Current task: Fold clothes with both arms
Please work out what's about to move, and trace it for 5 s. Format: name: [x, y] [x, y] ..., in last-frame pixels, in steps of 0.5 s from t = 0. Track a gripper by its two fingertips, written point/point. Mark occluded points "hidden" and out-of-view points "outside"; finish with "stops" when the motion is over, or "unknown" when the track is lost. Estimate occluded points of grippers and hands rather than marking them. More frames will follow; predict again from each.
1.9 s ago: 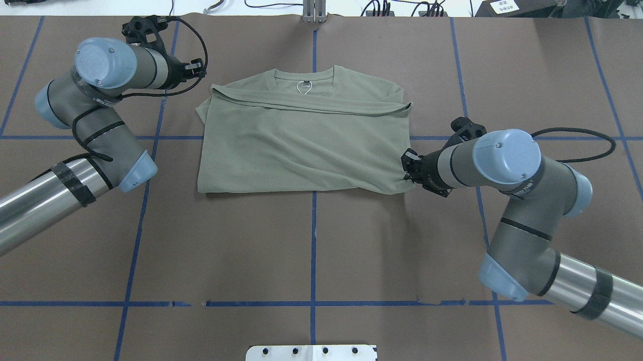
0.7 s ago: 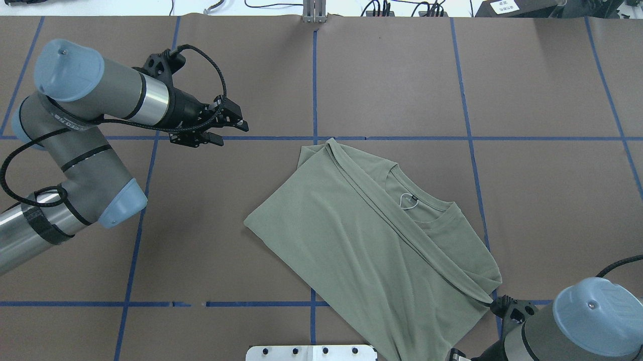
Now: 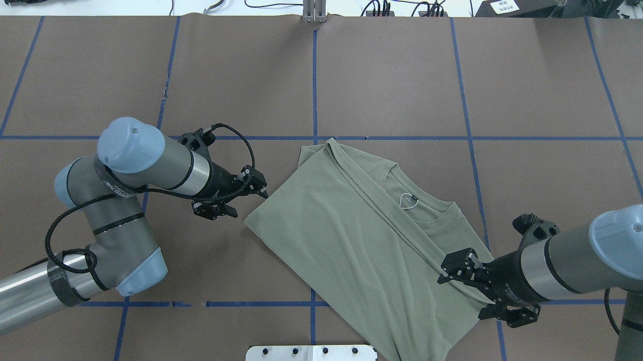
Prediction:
olive green shirt: [378, 253] [374, 250] [370, 247] [346, 231] [312, 195] [297, 173] stops
robot's left gripper: [237, 211]/[265, 194] [242, 229]/[268, 214] [249, 224]/[260, 218] [232, 177]/[232, 176] [225, 97]/[226, 97] [240, 65]/[241, 65] [227, 67]/[243, 59] [193, 93]/[212, 84] [176, 103]/[195, 95] stops
robot's right gripper: [440, 287]/[479, 319] [440, 265]/[476, 298] [440, 265]/[475, 298] [438, 262]/[473, 295] [439, 251]/[473, 284] [433, 228]/[465, 261] [413, 207]/[444, 237] [363, 212]/[399, 231] [327, 232]/[367, 236] [311, 239]/[351, 230] [311, 255]/[347, 239]

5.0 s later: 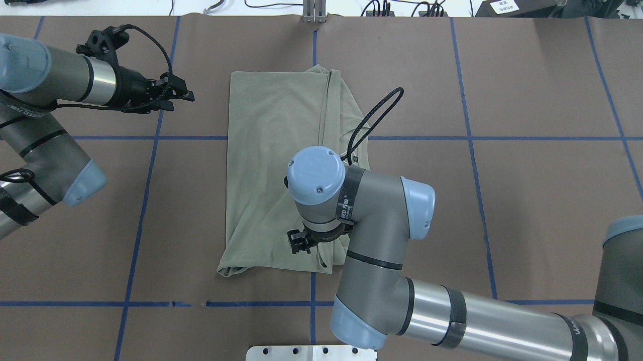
robot's right gripper: [310, 253]/[347, 238] [310, 261]/[344, 246] [318, 263]/[333, 255] [316, 268]/[335, 258] [329, 262]/[330, 261] [362, 259]/[363, 259] [376, 275]/[380, 273] [364, 262]/[397, 248] [341, 202]/[376, 190] [340, 183]/[373, 169] [384, 163]/[415, 147]

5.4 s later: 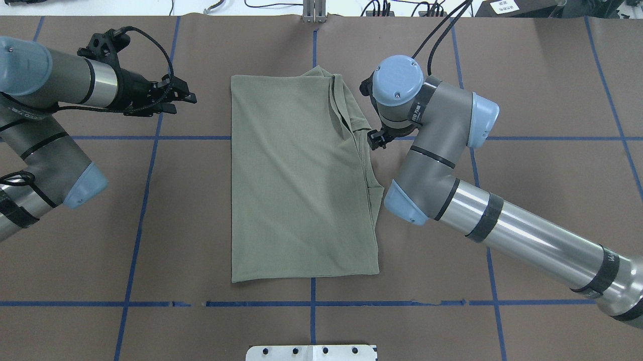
robot's right gripper: [384, 145]/[416, 128] [342, 119]/[375, 105] [326, 116]/[358, 103] [335, 121]/[367, 108] [377, 111]/[408, 97] [383, 101]/[417, 91] [356, 140]/[393, 147] [345, 206]/[378, 227] [347, 237]/[378, 261] stops

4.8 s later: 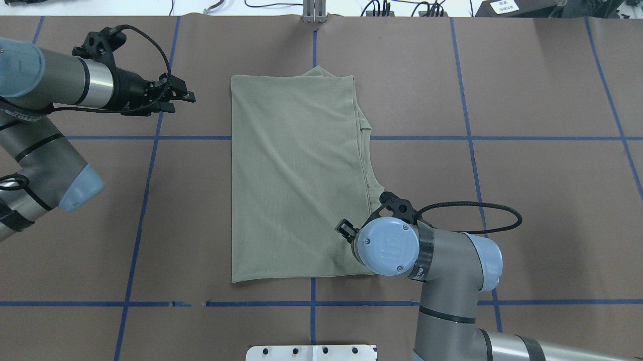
robot's left gripper: [175, 108]/[194, 98] [175, 108]/[194, 99] [175, 108]/[194, 98] [176, 108]/[195, 99] [181, 116]/[199, 104] [196, 183]/[213, 167] [216, 249]/[237, 229] [224, 278]/[247, 259] [229, 290]/[249, 274] [232, 290]/[248, 277] [235, 288]/[246, 280]
robot's right gripper: [349, 235]/[379, 258] [345, 238]/[373, 260] [353, 247]/[363, 255] [354, 247]/[357, 249] [352, 248]/[355, 250] [362, 256]/[364, 258] stops

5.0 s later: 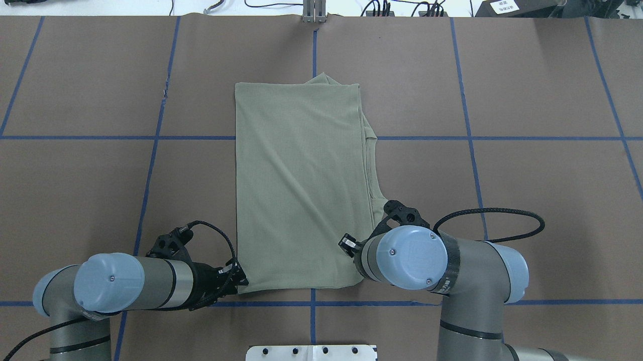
olive green shirt: [306, 188] [306, 188] [306, 188] [306, 188] [306, 189] [306, 197] [305, 205] [305, 190] [305, 173] [303, 160] [300, 155]
robot's left gripper: [234, 289]/[246, 279] [237, 290]/[244, 284] [236, 294]/[247, 286] [237, 296]/[247, 289] [244, 293]/[245, 292] [249, 292]/[249, 292] [245, 295]/[246, 295] [231, 237]/[231, 236] [234, 171]/[234, 170] [230, 138]/[231, 138] [230, 119]/[231, 118]
robot's right gripper: [358, 259]/[361, 261] [357, 259]/[360, 261] [356, 259]/[359, 261] [356, 259]/[359, 261] [356, 259]/[359, 261] [356, 260]/[359, 262] [359, 261]/[362, 264] [362, 213]/[364, 216] [355, 163]/[357, 166] [342, 129]/[344, 132] [337, 109]/[339, 112]

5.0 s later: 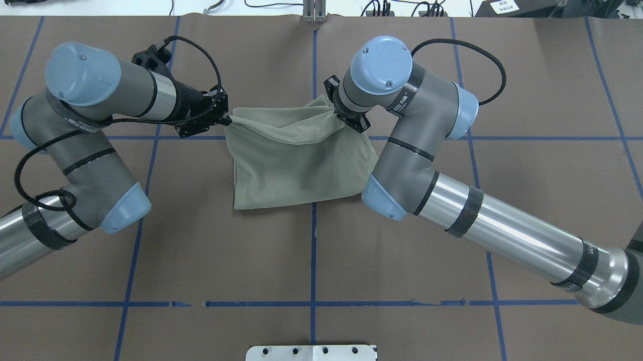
robot's left gripper: [229, 119]/[230, 119] [233, 116]/[234, 115] [226, 103]/[232, 98] [200, 80]/[212, 72] [147, 76]/[161, 73] [37, 61]/[56, 66] outside outside outside outside outside
robot's right gripper: [337, 110]/[339, 112] [339, 110]/[340, 112] [344, 94]/[353, 104] [368, 59]/[395, 81] [427, 56]/[458, 70] [527, 55]/[564, 59] [606, 90]/outside [617, 102]/outside [617, 105]/outside [623, 122]/outside outside

